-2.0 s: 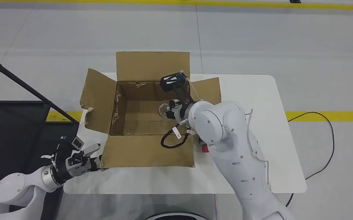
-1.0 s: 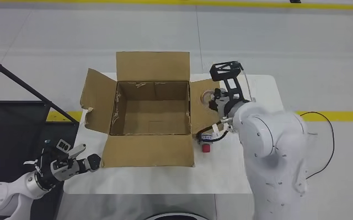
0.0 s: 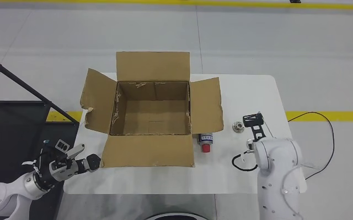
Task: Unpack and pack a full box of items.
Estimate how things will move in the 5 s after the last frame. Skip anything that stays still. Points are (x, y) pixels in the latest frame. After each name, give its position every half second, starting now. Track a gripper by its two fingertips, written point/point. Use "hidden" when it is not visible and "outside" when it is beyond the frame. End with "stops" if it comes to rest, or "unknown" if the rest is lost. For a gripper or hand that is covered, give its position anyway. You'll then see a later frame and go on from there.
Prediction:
silver metal ring: (253, 145) (246, 149) (244, 152) stops
robot's left gripper: (100, 160)/(81, 145) (100, 160)/(81, 145) (100, 160)/(81, 145) (100, 160)/(81, 145) (105, 163)/(95, 153) (106, 161)/(96, 151) (100, 158)/(82, 149) stops
robot's right gripper: (256, 142)/(257, 142) (250, 147)/(250, 147) (243, 149)/(253, 149) (240, 141)/(257, 142) (225, 134)/(257, 136) (221, 134)/(252, 136) (229, 140)/(258, 139) (242, 143)/(256, 142) (243, 147)/(253, 146) (242, 151)/(251, 150) (245, 151)/(246, 151)

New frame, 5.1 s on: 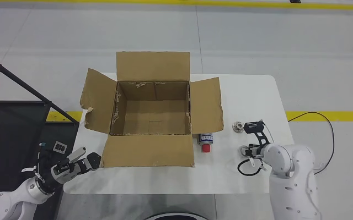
silver metal ring: (244, 151) (245, 114) (208, 91) (195, 88) (174, 91) (152, 106) (146, 117) (148, 119) stops
robot's right gripper: (246, 149)/(247, 149) (247, 112)/(247, 112) (213, 85)/(213, 85) (196, 86)/(197, 85) (186, 86)/(187, 86) (149, 104)/(150, 104) (148, 117)/(148, 117) (146, 118)/(154, 113) (133, 113)/(156, 97) (146, 110)/(176, 91) (206, 98)/(246, 90)

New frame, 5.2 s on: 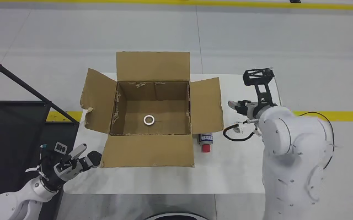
metal flange hub: (238, 127) (238, 127) (238, 127) (238, 127) (238, 127) (241, 120) (228, 98) (191, 78) (176, 94) (162, 111) (162, 114)
robot's right gripper: (226, 103)/(267, 99) (232, 122)/(267, 122) (236, 124)/(256, 128) (234, 123)/(250, 127) (232, 122)/(246, 127) (238, 122)/(242, 124) (243, 84)/(247, 85) (179, 79)/(184, 78) (159, 106)/(163, 105) (157, 112)/(161, 110) (150, 111)/(165, 106)

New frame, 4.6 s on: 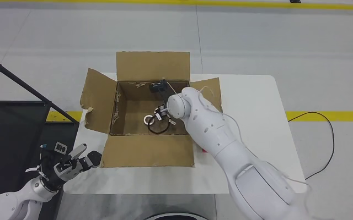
cardboard box: (151, 109) (151, 109) (151, 109) (151, 109) (151, 109) (151, 109) (148, 109) (146, 109) (146, 109) stops
robot's left gripper: (101, 156)/(83, 145) (101, 156)/(83, 145) (101, 156)/(83, 145) (101, 156)/(83, 145) (101, 156)/(83, 145) (101, 156)/(83, 145) (101, 156)/(83, 145) (101, 156)/(83, 145) (101, 156)/(83, 145) (104, 150)/(102, 148) (98, 147)/(97, 147)
robot's right gripper: (157, 111)/(162, 110) (148, 110)/(164, 104) (136, 112)/(164, 97) (194, 93)/(232, 86) (227, 109)/(262, 112) (209, 116)/(240, 115) (197, 124)/(226, 122) (193, 125)/(223, 124) (190, 122)/(219, 122) (196, 124)/(225, 126) (198, 128)/(226, 131)

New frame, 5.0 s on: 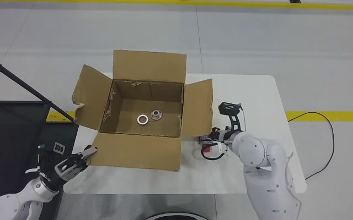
blue spray can with red cap: (205, 130) (205, 130) (205, 130) (206, 130) (212, 126) (231, 102) (229, 77) (185, 89) (142, 102) (147, 114) (148, 116)
robot's left gripper: (97, 147)/(97, 147) (91, 146)/(91, 146) (89, 145)/(89, 145) (88, 145)/(87, 145) (89, 146)/(88, 146) (94, 148)/(94, 147) (100, 151)/(100, 151) (99, 152)/(95, 149) (99, 158)/(80, 148) stops
robot's right gripper: (197, 128)/(226, 131) (192, 130)/(221, 132) (191, 131)/(219, 133) (188, 134)/(216, 133) (198, 132)/(215, 132) (230, 111)/(249, 114) (210, 80)/(230, 80) (156, 93)/(172, 86) (138, 115)/(152, 105) (143, 127)/(156, 117) (146, 126)/(158, 116)

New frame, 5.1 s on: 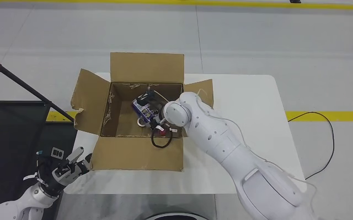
robot's left gripper: (99, 158)/(80, 148) (99, 158)/(80, 148) (88, 151)/(68, 142) (71, 134)/(53, 129) (85, 126)/(73, 118) (98, 127)/(88, 120) (106, 128)/(97, 118) (109, 127)/(102, 114) (112, 124)/(107, 110) (112, 124)/(106, 109) (110, 121)/(99, 107)
robot's right gripper: (146, 125)/(158, 115) (142, 123)/(164, 107) (137, 112)/(163, 94) (147, 101)/(172, 89) (151, 100)/(176, 89) (193, 93)/(206, 91) (207, 100)/(216, 110) (199, 101)/(197, 107) (165, 104)/(167, 108) (147, 114)/(158, 115) (144, 116)/(157, 116)

